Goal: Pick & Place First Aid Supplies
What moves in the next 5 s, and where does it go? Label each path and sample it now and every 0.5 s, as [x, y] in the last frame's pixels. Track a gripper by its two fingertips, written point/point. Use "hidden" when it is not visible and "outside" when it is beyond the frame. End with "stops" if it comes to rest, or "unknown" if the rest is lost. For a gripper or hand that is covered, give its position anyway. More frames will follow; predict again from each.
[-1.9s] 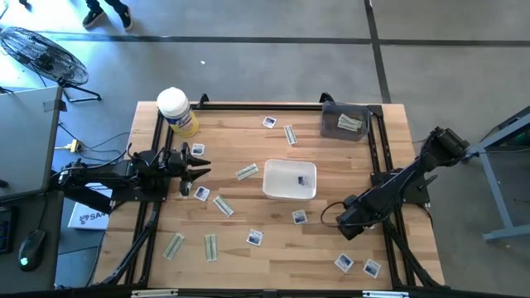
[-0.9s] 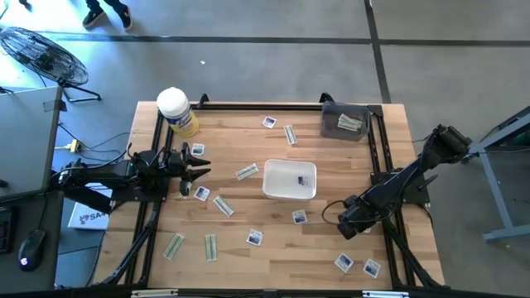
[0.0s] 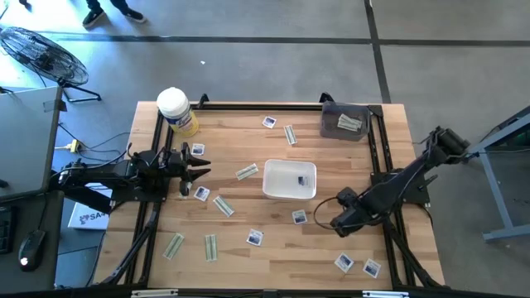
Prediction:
robot's right gripper: [351, 215]/[351, 215] [312, 188]/[312, 188] [300, 183]/[300, 183] [300, 183]/[302, 180] [291, 203]/[294, 198] [297, 225]/[299, 219] [299, 229]/[301, 223] [294, 224]/[296, 218] [295, 226]/[297, 220] stops

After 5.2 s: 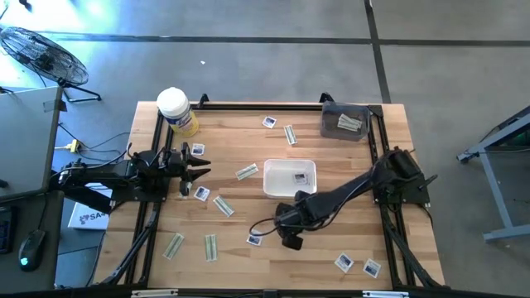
robot's right gripper: [291, 222]/[291, 222] [284, 186]/[284, 186] [299, 180]/[299, 180] [295, 181]/[297, 176] [324, 226]/[327, 220] [350, 247]/[355, 242] [352, 256]/[357, 252] [346, 259]/[349, 255] [348, 257]/[350, 255] [348, 255]/[350, 252] [349, 260]/[351, 257]

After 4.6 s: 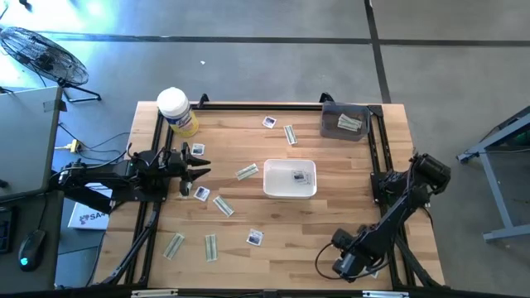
robot's right gripper: [350, 257]/[352, 254] [348, 261]/[350, 258] [347, 264]/[349, 262] [348, 260]/[348, 260] [341, 249]/[341, 249] [340, 246]/[342, 243] [338, 245]/[340, 239] [339, 238]/[339, 238] [325, 224]/[325, 224] [297, 181]/[297, 181] [294, 174]/[294, 174]

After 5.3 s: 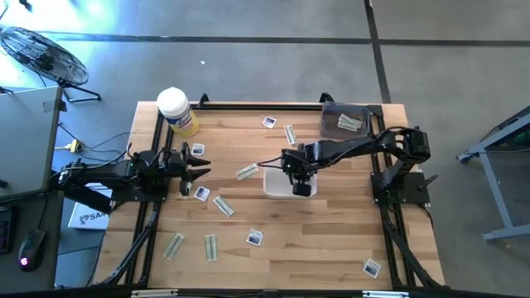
robot's right gripper: [297, 175]/[297, 175] [301, 173]/[301, 169] [301, 188]/[301, 182] [329, 237]/[332, 231] [357, 273]/[361, 268] [363, 275]/[366, 272] [366, 274]/[370, 271] [365, 273]/[369, 269] [365, 267]/[367, 265] [363, 263]/[363, 263] [333, 244]/[333, 244]

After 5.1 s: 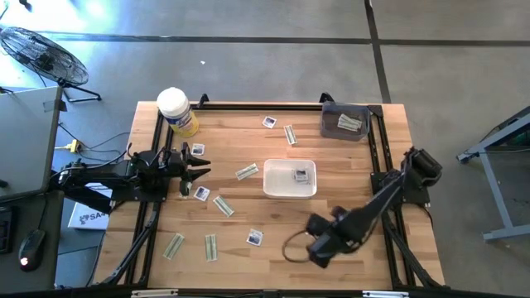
robot's right gripper: [323, 235]/[323, 235] [290, 186]/[290, 186] [297, 177]/[297, 177] [298, 176]/[298, 176] [301, 177]/[302, 175] [295, 184]/[297, 180] [257, 237]/[257, 229] [254, 235]/[255, 228] stops

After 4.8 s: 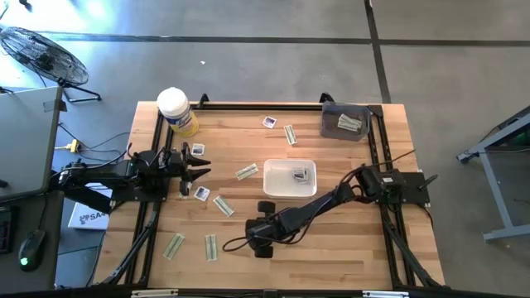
robot's right gripper: [255, 230]/[255, 229] [262, 235]/[262, 231] [262, 232]/[263, 228] [262, 227]/[262, 227] [274, 215]/[274, 215] [298, 177]/[298, 177] [302, 173]/[302, 173] [308, 172]/[308, 167] [303, 174]/[304, 169] [310, 192]/[312, 185] [308, 219]/[309, 212]

